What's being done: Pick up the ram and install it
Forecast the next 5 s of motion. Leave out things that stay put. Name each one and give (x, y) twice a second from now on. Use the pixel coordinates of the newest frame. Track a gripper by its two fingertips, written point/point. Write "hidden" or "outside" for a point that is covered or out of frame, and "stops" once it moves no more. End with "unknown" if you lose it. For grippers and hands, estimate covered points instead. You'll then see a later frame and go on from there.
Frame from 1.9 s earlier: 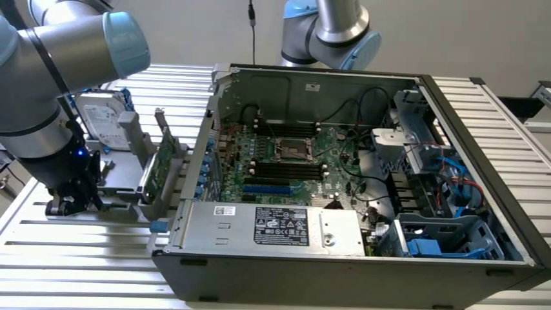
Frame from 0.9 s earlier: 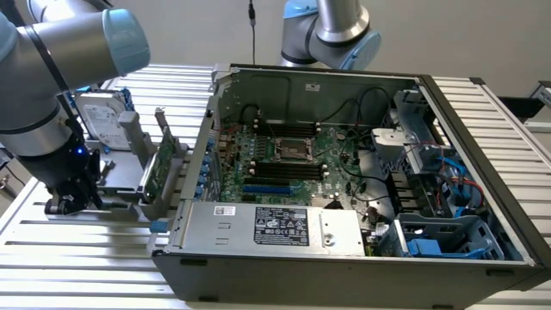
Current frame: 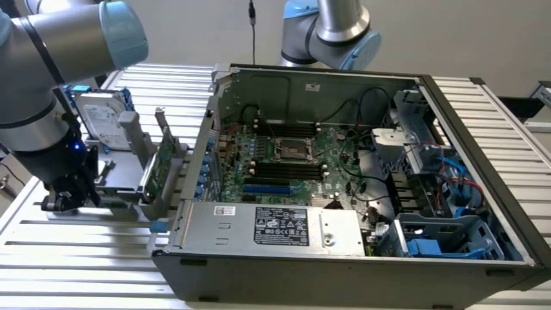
green RAM stick: (85, 204) (83, 201) (79, 197) (76, 191) (75, 184) (77, 176) (83, 165) (90, 155) (96, 144) (104, 136) (112, 128)
gripper: (93, 204)/(92, 206) (91, 202)/(90, 204) (88, 198)/(88, 200) (85, 193)/(84, 195) (84, 186)/(83, 188) (87, 177)/(85, 179) (91, 167)/(90, 169) (97, 156)/(96, 158) (102, 145)/(101, 147) (109, 133)/(108, 135) (120, 127)/(119, 129)

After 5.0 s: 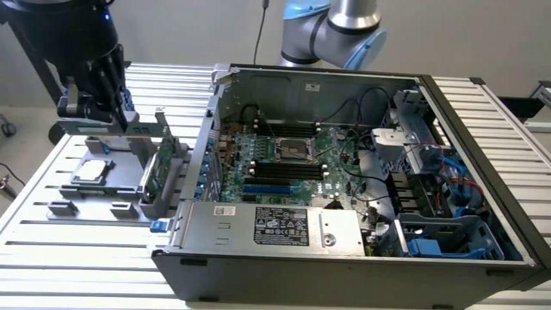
green RAM stick: (112, 128) (129, 128) (145, 128) (163, 128) (179, 129) (196, 129) (212, 130) (229, 130) (244, 130) (257, 127) (263, 122)
gripper: (120, 127)/(119, 129) (137, 126)/(136, 128) (154, 126)/(153, 128) (170, 126)/(170, 128) (187, 126)/(186, 128) (204, 127)/(203, 129) (220, 127)/(220, 129) (236, 128)/(236, 130) (253, 129)/(253, 131) (265, 128)/(265, 130) (270, 121)/(270, 123)

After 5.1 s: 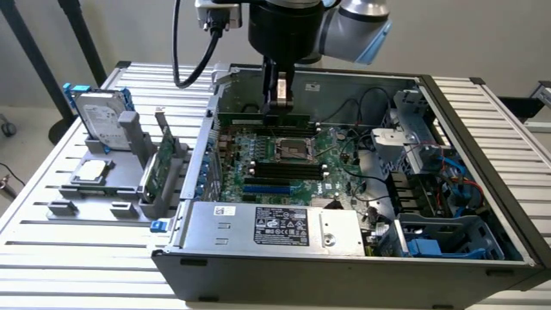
green RAM stick: (263, 121) (268, 114) (272, 108) (276, 102) (282, 101) (286, 102) (287, 105) (288, 108) (288, 111) (288, 115) (289, 119)
gripper: (271, 120)/(271, 122) (274, 114)/(275, 116) (278, 108)/(278, 109) (282, 103)/(282, 104) (287, 101)/(287, 102) (292, 102)/(292, 104) (293, 106)/(294, 107) (294, 109)/(294, 110) (293, 112)/(293, 114) (294, 116)/(294, 117) (294, 120)/(294, 121)

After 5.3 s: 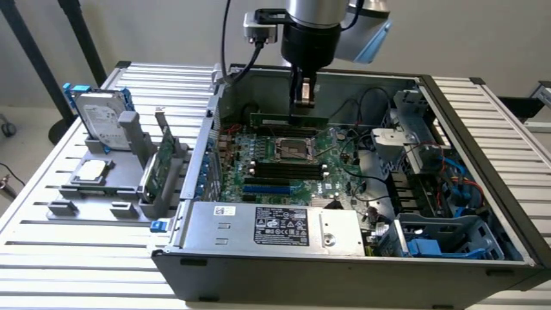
green RAM stick: (289, 121) (290, 125) (290, 129) (290, 133) (290, 137) (290, 141) (290, 141) (290, 142) (290, 143) (290, 145) (290, 149)
gripper: (294, 122)/(294, 124) (294, 127)/(295, 128) (295, 131)/(295, 132) (295, 135)/(295, 136) (295, 139)/(295, 141) (295, 143)/(295, 144) (295, 143)/(295, 144) (295, 143)/(295, 144) (295, 143)/(295, 144) (294, 146)/(295, 148) (294, 150)/(294, 151)

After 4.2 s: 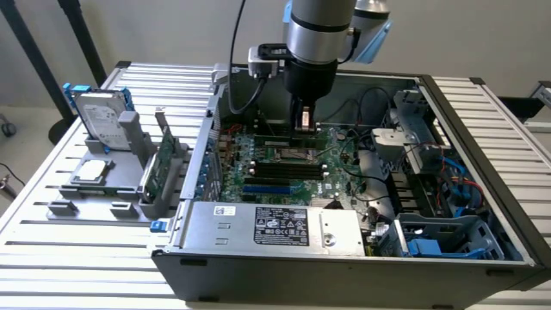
green RAM stick: (290, 143) (290, 147) (289, 150) (289, 153) (289, 157) (289, 160) stops
gripper: (295, 144)/(295, 145) (294, 148)/(294, 149) (294, 151)/(294, 153) (294, 155)/(294, 156) (294, 158)/(294, 160) (294, 162)/(294, 163) stops

